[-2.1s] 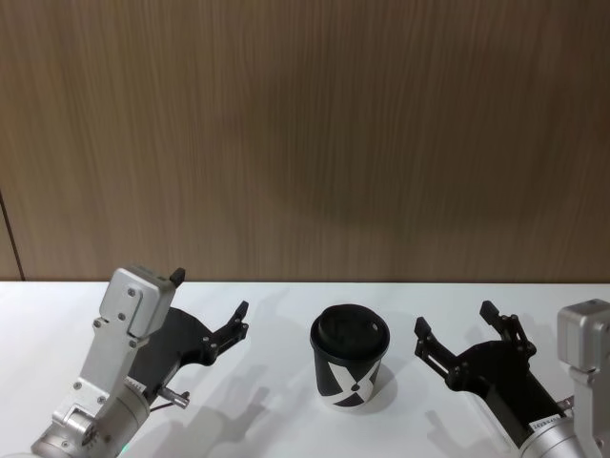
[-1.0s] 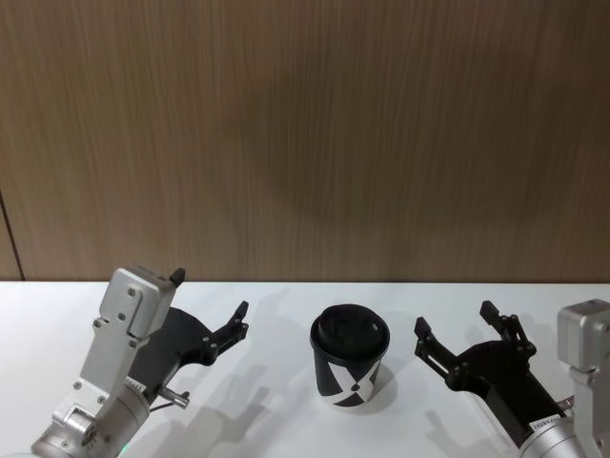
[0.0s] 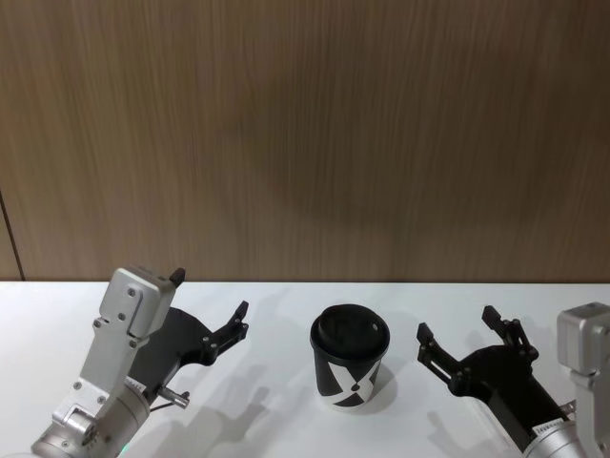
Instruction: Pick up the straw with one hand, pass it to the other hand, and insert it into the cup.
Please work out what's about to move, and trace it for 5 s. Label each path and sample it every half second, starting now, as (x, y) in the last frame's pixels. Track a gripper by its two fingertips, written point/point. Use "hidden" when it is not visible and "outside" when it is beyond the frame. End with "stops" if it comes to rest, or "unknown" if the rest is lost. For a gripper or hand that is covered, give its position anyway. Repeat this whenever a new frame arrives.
robot's right gripper: (425, 327)/(488, 309) (434, 347)/(495, 323) (440, 354)/(497, 331) (436, 369)/(491, 344) (436, 386)/(487, 359) (438, 392)/(488, 368) (440, 396)/(491, 374) (441, 403)/(490, 380) (440, 405)/(490, 383) (437, 412)/(485, 390) (434, 416)/(483, 395)

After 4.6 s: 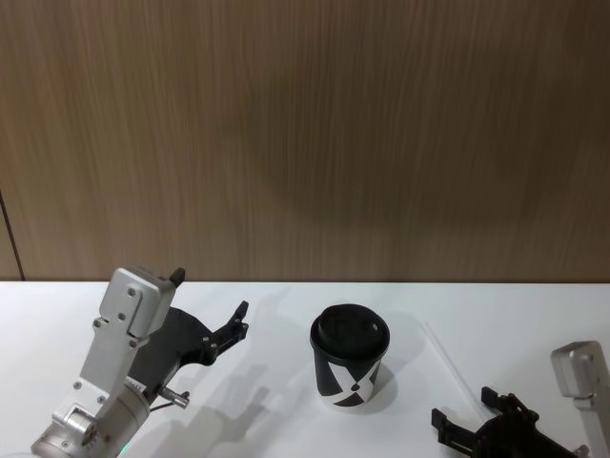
white drinking straw: (462, 382) (459, 383) (455, 384) (448, 385) (434, 388) (439, 374) (458, 323) (478, 273) (490, 236) (490, 221) (485, 220)
robot's right gripper: (436, 413)/(484, 391) (434, 417)/(482, 395) (438, 415)/(475, 399) (449, 412)/(464, 405) (458, 410)/(461, 409) (466, 398)/(467, 397) (486, 360)/(488, 359) (508, 313)/(510, 312) (522, 275)/(524, 275) (523, 271)/(524, 269) (518, 274)/(520, 273)

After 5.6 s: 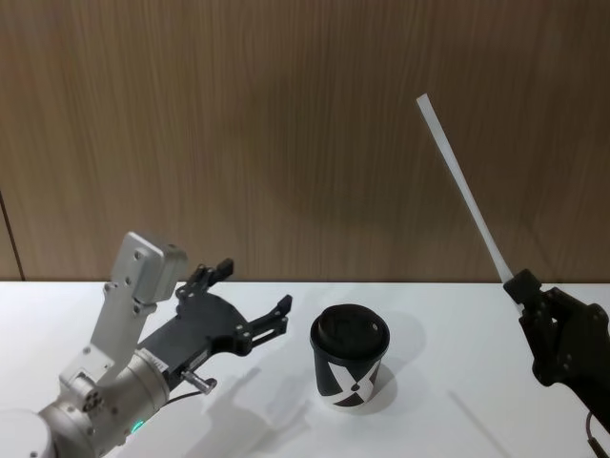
robot's left gripper: (233, 261)/(289, 298) (292, 263)/(343, 303) (356, 259)/(402, 298) (386, 230)/(425, 258) (387, 215)/(417, 234) (409, 209)/(433, 227) (430, 207)/(457, 223) (447, 203)/(482, 217) (457, 202)/(495, 215) (460, 201)/(499, 214) (468, 202)/(495, 211)

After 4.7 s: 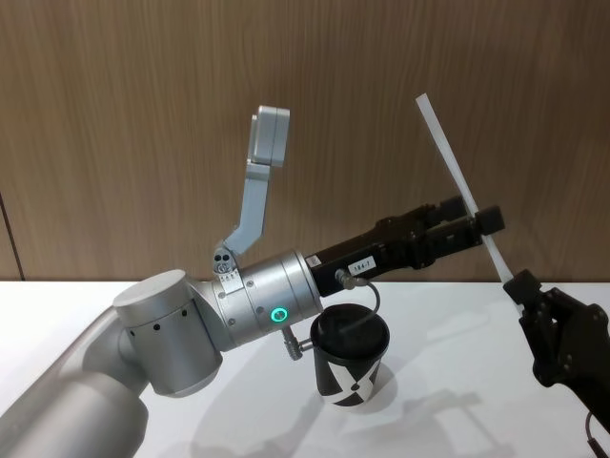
white drinking straw: (478, 219) (477, 223) (475, 225) (473, 223) (470, 223) (468, 223) (454, 226) (429, 220) (418, 223) (411, 229) (403, 232)
robot's left gripper: (462, 201)/(499, 213) (471, 203)/(490, 210) (474, 206)/(482, 209) (474, 207)/(478, 209) (473, 208)/(474, 209) (473, 208)/(475, 209) (461, 212)/(462, 212) (433, 209)/(435, 210) (414, 210)/(417, 211) (413, 221)/(415, 223) (405, 223)/(408, 225)
robot's right gripper: (517, 276)/(519, 274) (517, 276)/(519, 274) (517, 276)/(518, 274) (517, 276)/(519, 274) (515, 276)/(519, 272) (502, 280)/(524, 259) (493, 291)/(533, 252) stops

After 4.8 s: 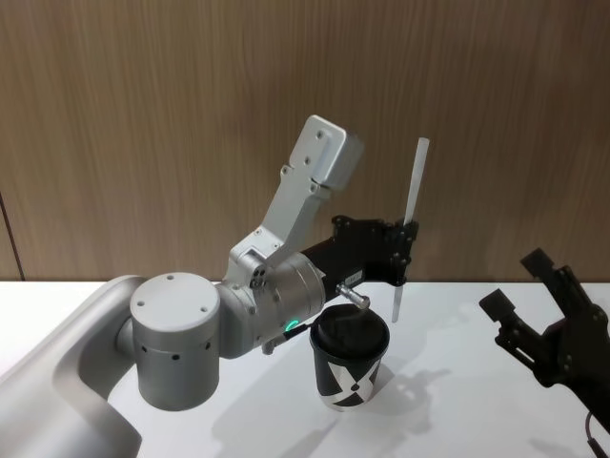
white drinking straw: (407, 232) (397, 233) (387, 234) (389, 234) (393, 233) (391, 234) (387, 236) (386, 240) (387, 244) (388, 247) (379, 286)
robot's left gripper: (410, 224)/(412, 225) (394, 223)/(397, 224) (387, 224)/(389, 225) (391, 224)/(394, 226) (395, 223)/(397, 225) (396, 224)/(398, 225) (389, 225)/(391, 227) (391, 231)/(393, 233) (389, 233)/(391, 234) (390, 235)/(392, 236) (385, 229)/(404, 241)

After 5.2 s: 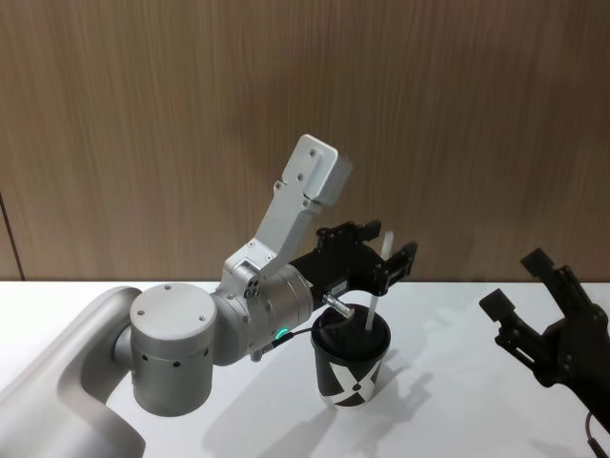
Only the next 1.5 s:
robot's left gripper: (380, 226)/(411, 245) (368, 220)/(422, 254) (351, 225)/(408, 259) (327, 238)/(384, 272)
robot's right gripper: (493, 292)/(534, 252) (493, 286)/(535, 248) (481, 244)/(526, 215) (446, 235)/(493, 204)

